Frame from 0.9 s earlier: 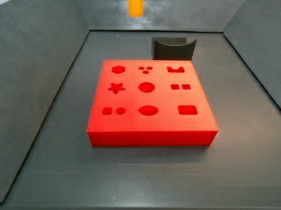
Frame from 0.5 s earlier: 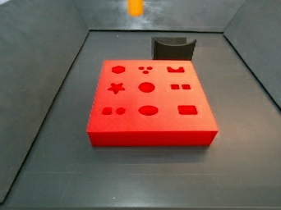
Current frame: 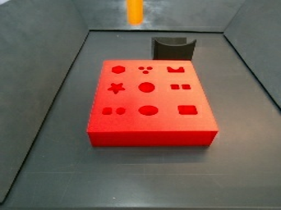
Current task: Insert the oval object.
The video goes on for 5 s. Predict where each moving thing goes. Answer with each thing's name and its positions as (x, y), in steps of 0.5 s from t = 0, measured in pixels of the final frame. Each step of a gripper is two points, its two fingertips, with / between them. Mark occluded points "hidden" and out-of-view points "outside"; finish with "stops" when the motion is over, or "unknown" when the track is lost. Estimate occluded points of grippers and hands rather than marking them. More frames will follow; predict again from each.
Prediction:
orange oval peg: (135, 11) (133, 21) (131, 39) (131, 54) (136, 62) (145, 63) (151, 60) (148, 76) (146, 81) (152, 79) (153, 87)
gripper: outside outside (137, 32)/(120, 25) (131, 51)/(121, 42) (146, 59)/(134, 48) (144, 60)/(139, 49) (152, 57)/(149, 46) (146, 74)/(145, 62) (141, 79)/(144, 66) (147, 77)/(150, 65) (148, 86)/(151, 73)

